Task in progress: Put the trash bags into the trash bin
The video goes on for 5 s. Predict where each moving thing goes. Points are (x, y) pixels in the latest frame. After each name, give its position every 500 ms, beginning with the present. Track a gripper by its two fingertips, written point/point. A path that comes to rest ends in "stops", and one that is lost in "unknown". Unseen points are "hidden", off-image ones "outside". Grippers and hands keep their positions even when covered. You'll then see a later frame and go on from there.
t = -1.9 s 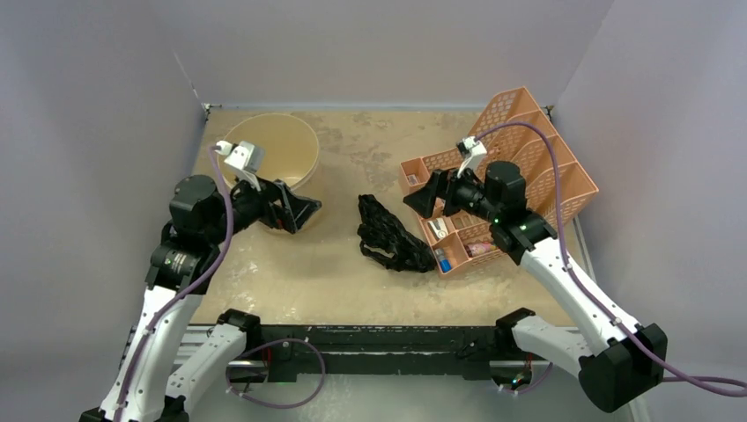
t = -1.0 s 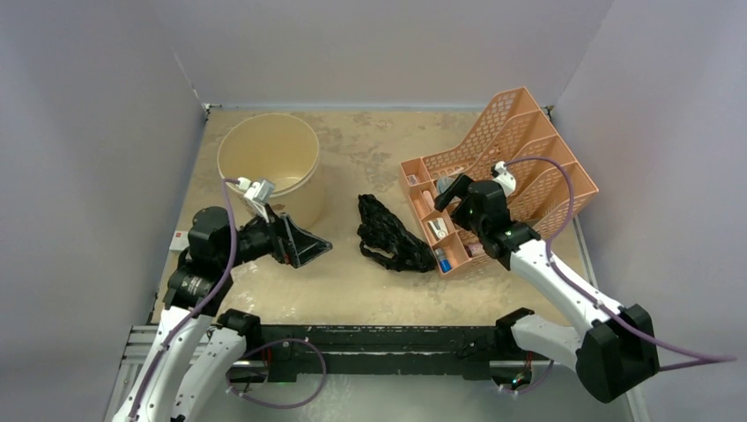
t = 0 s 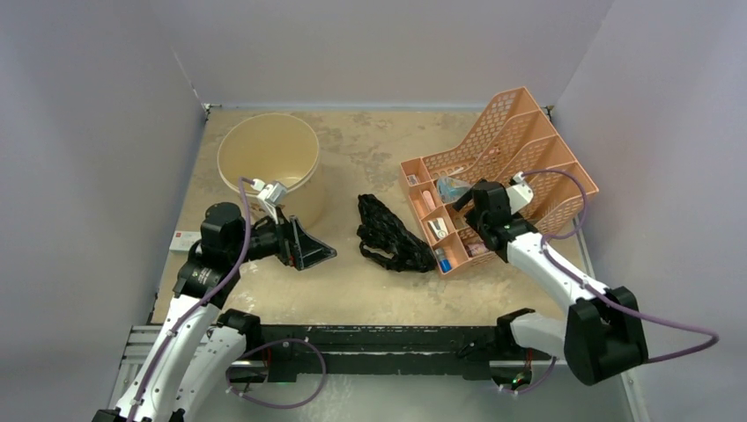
orange desk organizer: (502, 184) (498, 160) (494, 147) (494, 147) (501, 145) (520, 140) (522, 138) (525, 136) (530, 133) stops
robot's right gripper: (461, 202)/(485, 224) (476, 173)/(494, 195) (478, 156)/(499, 178) (397, 160)/(422, 163) (373, 165)/(401, 165) (398, 135)/(426, 138) (393, 187)/(424, 187) (418, 203)/(448, 207) (425, 185)/(454, 191) (447, 209)/(475, 225) (463, 193)/(486, 212)

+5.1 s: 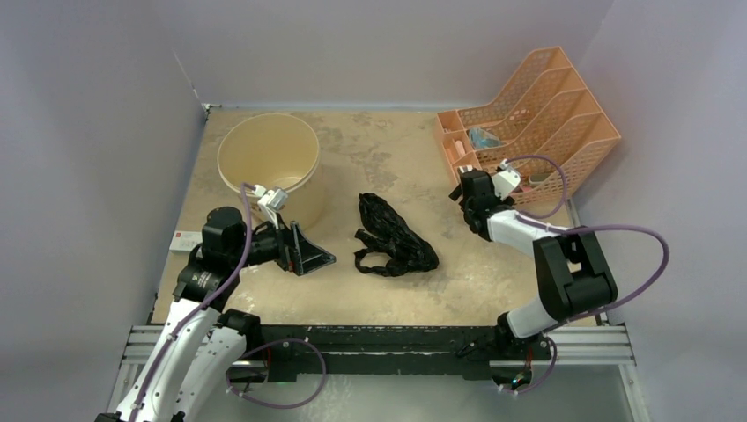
black trash bag: (394, 240) (394, 240) (394, 240) (394, 240) (394, 240) (387, 239) (372, 246) (364, 259) (362, 261) (382, 245) (381, 250)
beige trash bin: (272, 168) (272, 168) (272, 168) (274, 164) (284, 134) (287, 127) stops
robot's left gripper: (318, 247)/(335, 256) (318, 246)/(335, 254) (285, 245)/(312, 235) (276, 220)/(308, 214) (296, 180)/(324, 181) (303, 201)/(327, 203) (318, 237)/(334, 237) (337, 248)/(344, 249) (342, 248)/(346, 248) (340, 232)/(340, 232) (344, 248)/(352, 245)
robot's right gripper: (462, 191)/(485, 209) (446, 180)/(473, 195) (416, 213)/(440, 216) (415, 203)/(440, 205) (408, 214)/(431, 214) (400, 233)/(408, 231) (379, 214)/(379, 214) (369, 236)/(369, 236) (365, 240)/(365, 240) (388, 213)/(388, 213) (380, 224)/(380, 224)

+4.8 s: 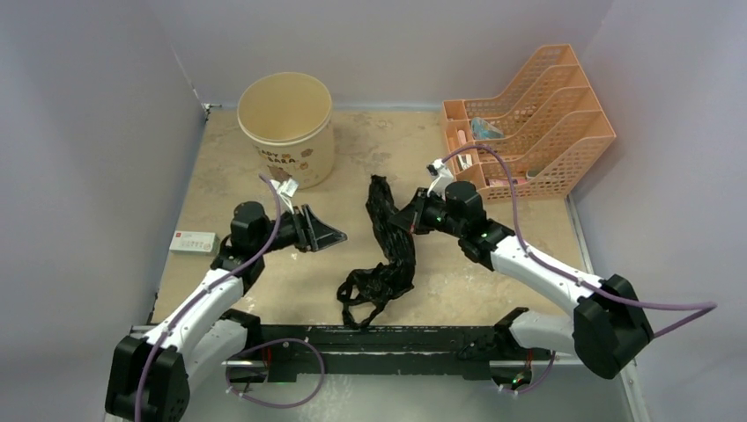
black trash bag: (386, 249) (370, 250) (365, 246) (376, 241) (385, 248) (382, 261) (381, 266) (376, 264) (380, 261) stops
robot's left gripper: (336, 235)/(345, 235) (358, 248)/(365, 247) (366, 238)/(366, 238) (359, 225)/(359, 225) (349, 237)/(350, 237) (331, 255)/(351, 249) (313, 265)/(334, 254) (316, 271)/(334, 258) (337, 264)/(349, 252) (340, 265)/(352, 254) (353, 257)/(360, 252)
robot's right gripper: (390, 218)/(390, 218) (371, 224)/(371, 224) (372, 230)/(372, 230) (389, 194)/(389, 194) (404, 209)/(404, 209) (408, 211)/(420, 211) (365, 246)/(382, 236) (357, 244)/(357, 244) (380, 230)/(380, 230) (382, 246)/(382, 246) (386, 245)/(386, 245)

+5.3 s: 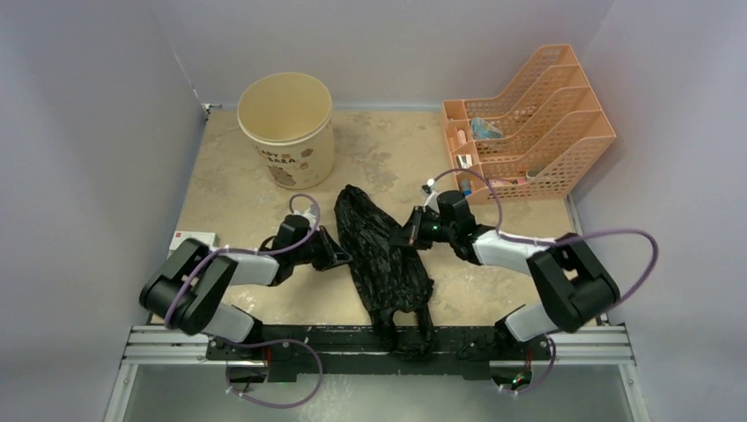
black trash bag: (384, 262) (380, 249) (378, 244) (373, 252) (364, 266) (360, 286) (365, 282) (373, 272) (382, 258) (389, 256) (395, 254)
robot's left gripper: (351, 257)/(352, 257) (322, 250)/(323, 249) (319, 244)/(329, 239) (321, 240)/(335, 233) (333, 253)/(342, 242) (340, 251)/(340, 251) (344, 260)/(344, 260) (344, 258)/(345, 258) (327, 232)/(328, 231) (329, 241)/(339, 238) (338, 257)/(346, 255)
robot's right gripper: (390, 240)/(390, 240) (419, 204)/(419, 204) (414, 206)/(414, 206) (386, 226)/(386, 226) (354, 254)/(354, 254) (362, 237)/(370, 232) (367, 245)/(383, 243) (382, 234)/(382, 234) (423, 211)/(423, 211) (425, 214)/(429, 216) (414, 196)/(436, 199)

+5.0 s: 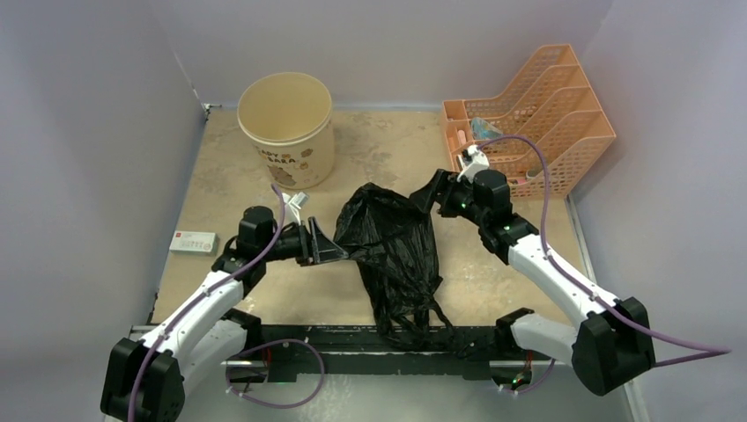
black trash bag: (396, 254) (398, 245) (396, 247) (412, 214) (406, 215) (396, 218) (389, 221) (382, 209) (385, 204) (373, 200) (368, 203)
robot's left gripper: (339, 255)/(347, 253) (339, 249)/(348, 248) (337, 254)/(346, 254) (338, 265)/(346, 263) (338, 264)/(348, 261) (337, 270)/(345, 266) (328, 265)/(329, 265) (306, 230)/(308, 230) (305, 219)/(306, 219) (335, 249)/(335, 249) (339, 250)/(339, 250)
robot's right gripper: (411, 195)/(433, 197) (379, 186)/(400, 180) (391, 177)/(391, 177) (420, 158)/(442, 165) (400, 229)/(415, 232) (383, 212)/(383, 212) (395, 220)/(395, 220) (406, 199)/(406, 199) (407, 197)/(408, 195) (426, 208)/(443, 210) (396, 235)/(415, 233)

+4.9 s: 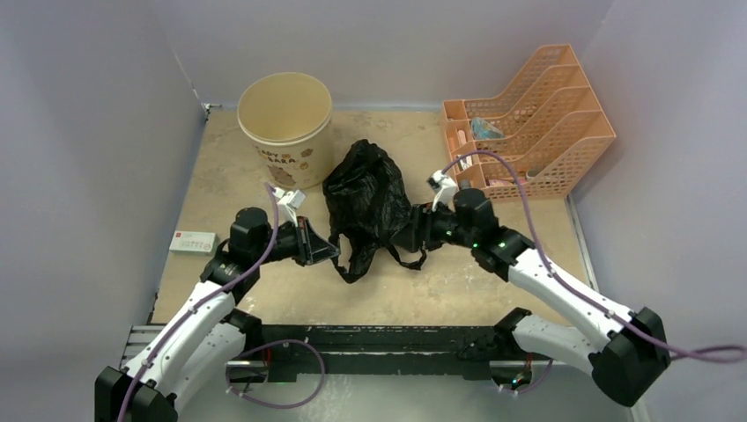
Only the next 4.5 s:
black trash bag: (368, 203) (368, 203) (365, 201) (370, 195) (379, 187) (381, 204) (382, 209) (382, 209) (382, 211) (379, 216)
robot's left gripper: (339, 249)/(340, 250) (337, 252)/(338, 253) (333, 253)/(334, 253) (321, 180)/(322, 180) (350, 262)/(351, 262) (350, 261)/(351, 261) (348, 260)/(349, 261) (348, 260)/(349, 261) (343, 259)/(350, 262) (345, 263)/(354, 268)
robot's right gripper: (393, 237)/(410, 232) (386, 240)/(400, 237) (384, 257)/(388, 255) (384, 186)/(384, 186) (423, 249)/(423, 249) (408, 207)/(425, 200) (365, 253)/(374, 225) (352, 254)/(354, 237) (351, 238)/(351, 238) (347, 234)/(347, 234)

